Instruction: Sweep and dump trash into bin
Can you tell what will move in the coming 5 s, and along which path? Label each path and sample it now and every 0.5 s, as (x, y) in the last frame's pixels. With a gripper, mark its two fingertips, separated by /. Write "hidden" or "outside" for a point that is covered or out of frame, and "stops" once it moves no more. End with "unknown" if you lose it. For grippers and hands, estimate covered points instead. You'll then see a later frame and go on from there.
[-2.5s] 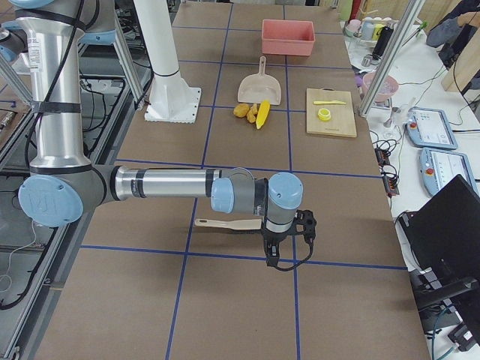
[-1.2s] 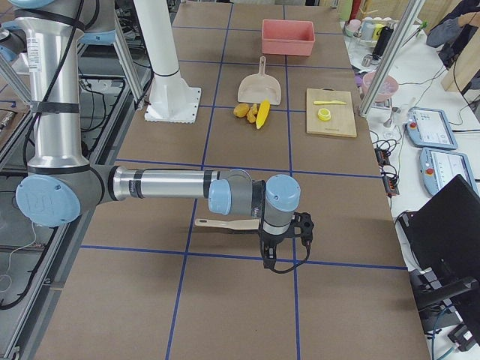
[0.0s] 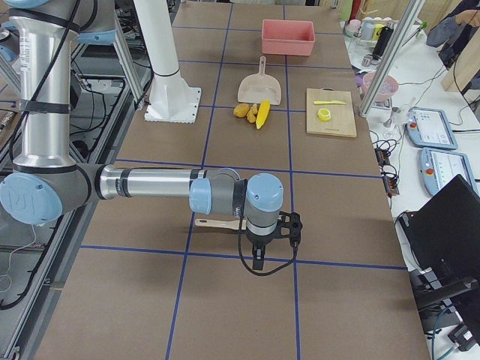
robot's left gripper: outside outside outside outside (288, 16)/(278, 23) (283, 38)/(269, 43) (275, 54)/(259, 57) (267, 63)/(252, 65) (266, 66)/(251, 67) (267, 69)/(252, 71) (266, 70)/(252, 71)
robot's right gripper: (258, 237)/(257, 264) (247, 241)/(244, 268) (247, 236)/(245, 264) (247, 236)/(245, 263) (249, 236)/(247, 263) (249, 235)/(246, 263) (249, 233)/(247, 260) (238, 226)/(235, 252) (219, 212)/(214, 236) (212, 211)/(207, 233) (211, 217)/(207, 238)

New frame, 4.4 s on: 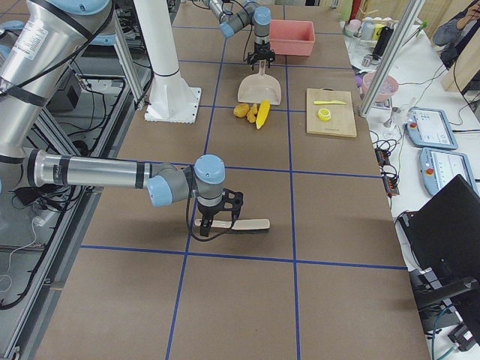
beige hand brush: (233, 225) (233, 225) (233, 225) (233, 225) (236, 223) (239, 222) (241, 220) (255, 190) (269, 160) (272, 141) (267, 132)
yellow toy corn: (263, 114) (263, 114) (263, 114) (263, 114) (263, 114) (263, 114) (263, 114) (267, 114) (271, 113) stops
robot's right gripper: (212, 211)/(207, 233) (210, 217)/(206, 237) (212, 214)/(208, 234) (209, 217)/(205, 234) (206, 222)/(205, 231) (206, 222)/(205, 228) (213, 217)/(213, 223) (229, 188)/(228, 194) (242, 154)/(242, 160) (244, 124)/(243, 129) (235, 112)/(234, 117)

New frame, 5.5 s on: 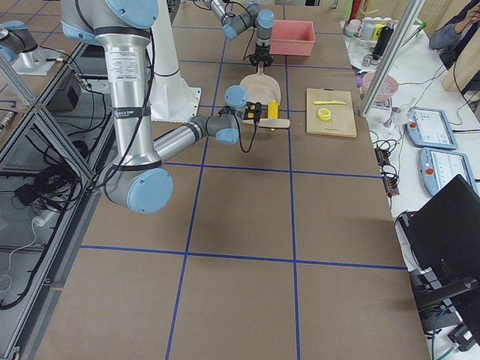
beige hand brush: (262, 123) (257, 125) (257, 127) (263, 129) (270, 132) (274, 134) (278, 136) (280, 137) (276, 135) (268, 130) (263, 127)
robot's right gripper: (236, 119)/(236, 124) (233, 122)/(233, 127) (231, 120)/(230, 125) (232, 122)/(231, 127) (244, 125)/(243, 130) (247, 128)/(246, 133) (250, 129)/(249, 135) (249, 131)/(247, 137) (251, 129)/(250, 135) (245, 127)/(245, 133) (238, 117)/(237, 122)

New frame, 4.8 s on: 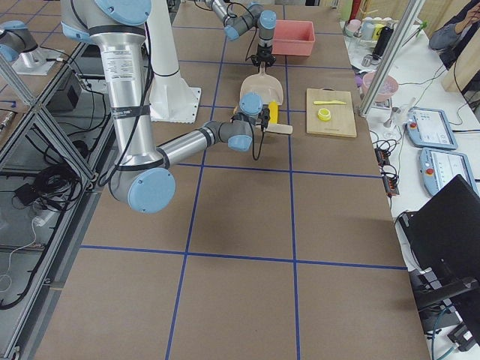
beige hand brush: (264, 128) (261, 127) (258, 126) (251, 127) (246, 121) (244, 113) (243, 107) (246, 103) (263, 105) (280, 106) (284, 107)
yellow toy corn: (273, 113) (273, 113) (273, 113) (274, 113) (278, 111) (284, 109) stops
toy potato: (241, 110) hidden hidden hidden hidden hidden hidden (235, 103) stops
toy ginger root: hidden hidden (252, 113) (253, 112) (255, 108) (257, 103) (257, 100) (257, 97) stops
robot's right gripper: (239, 121)/(239, 126) (238, 116)/(237, 122) (236, 120)/(235, 125) (228, 120)/(227, 125) (221, 116)/(220, 120) (223, 107)/(222, 111) (222, 98)/(221, 103) (225, 91)/(225, 96) (240, 97)/(239, 102) (253, 114)/(255, 119) (270, 127)/(272, 131)

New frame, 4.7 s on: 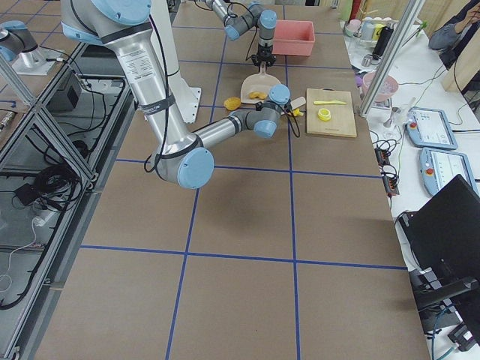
beige hand brush: (285, 106) (284, 107) (283, 108) (280, 106) (274, 100) (267, 94) (261, 90) (255, 88) (245, 89) (234, 87) (231, 88)
yellow toy corn: (286, 107) (282, 106) (279, 105) (276, 103) (274, 101) (272, 99) (270, 97) (268, 95) stops
robot's right gripper: (258, 119)/(260, 124) (271, 128)/(274, 132) (263, 122)/(266, 127) (257, 119)/(259, 124) (251, 112)/(253, 117) (242, 105)/(243, 110) (235, 100)/(237, 105) (234, 92)/(235, 97) (222, 91)/(223, 96) (204, 82)/(204, 87) (199, 84)/(198, 88)

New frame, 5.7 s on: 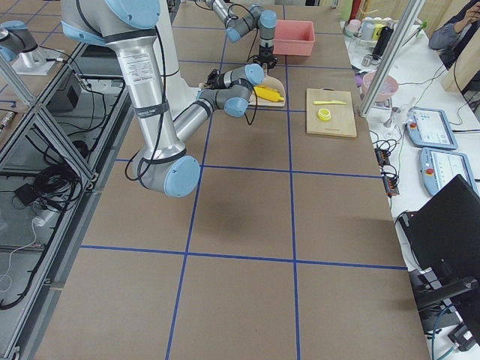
beige hand brush: (227, 90) (217, 95) (208, 100) (207, 102) (212, 102) (217, 102) (224, 99) (233, 94) (230, 91) (225, 87) (222, 85)
beige dustpan: (264, 88) (263, 87) (262, 87) (261, 86) (261, 85) (260, 84) (260, 83) (259, 80) stops
yellow toy corn: (267, 94) (265, 93) (264, 93) (263, 92) (263, 91) (263, 90) (262, 88) (261, 86) stops
robot's left gripper: (266, 75)/(261, 75) (265, 74)/(260, 74) (265, 74)/(259, 74) (264, 76)/(258, 75) (263, 77)/(258, 77) (263, 74)/(258, 74) (263, 73)/(258, 73) (261, 69)/(256, 69) (260, 67)/(255, 67) stops
robot's right gripper: (202, 86)/(202, 92) (182, 93)/(182, 99) (172, 96)/(172, 102) (175, 94)/(175, 99) (177, 94)/(177, 99) (185, 96)/(185, 101) (197, 96)/(197, 101) (207, 90)/(207, 96) (213, 85)/(213, 91) (208, 81)/(207, 87) (189, 84)/(189, 90)

